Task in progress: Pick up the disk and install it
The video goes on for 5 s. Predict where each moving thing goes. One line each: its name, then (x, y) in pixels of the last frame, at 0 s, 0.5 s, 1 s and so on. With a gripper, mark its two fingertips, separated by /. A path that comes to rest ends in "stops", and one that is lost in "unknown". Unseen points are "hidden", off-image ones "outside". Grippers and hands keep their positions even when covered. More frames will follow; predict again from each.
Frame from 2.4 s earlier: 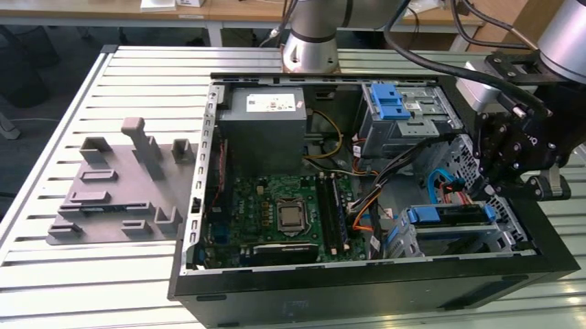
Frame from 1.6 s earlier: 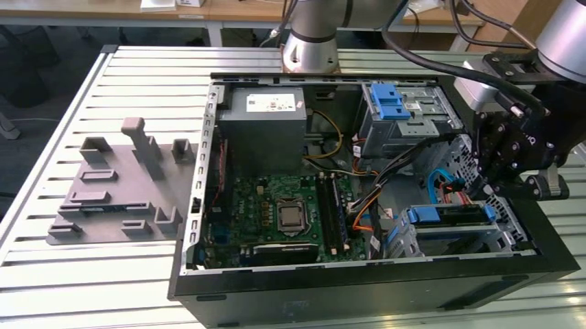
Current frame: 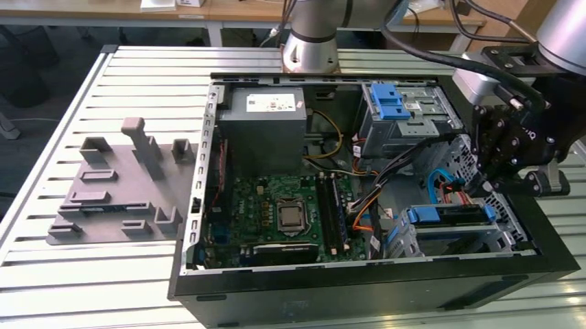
gripper: (477, 192)/(478, 192) (477, 190)/(477, 191) (471, 190)/(471, 191) (467, 190)/(467, 191) (464, 185)/(465, 186) (462, 180)/(462, 180) (461, 173)/(463, 178) (461, 171)/(464, 176) (459, 174)/(462, 179) (455, 176)/(461, 186) (454, 180)/(459, 189)

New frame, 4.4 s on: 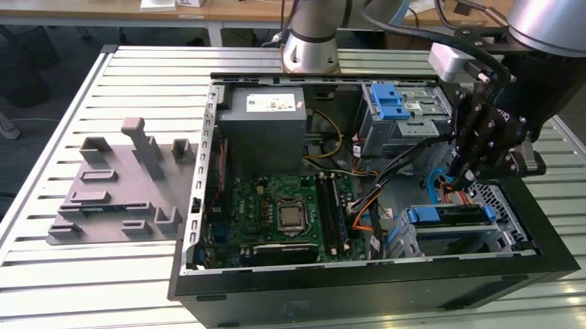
gripper: (456, 175)/(461, 185) (454, 179)/(459, 188) (455, 183)/(458, 189) (456, 185)/(458, 189) (455, 187)/(457, 191) (453, 192)/(455, 196) (455, 197)/(457, 201) stops

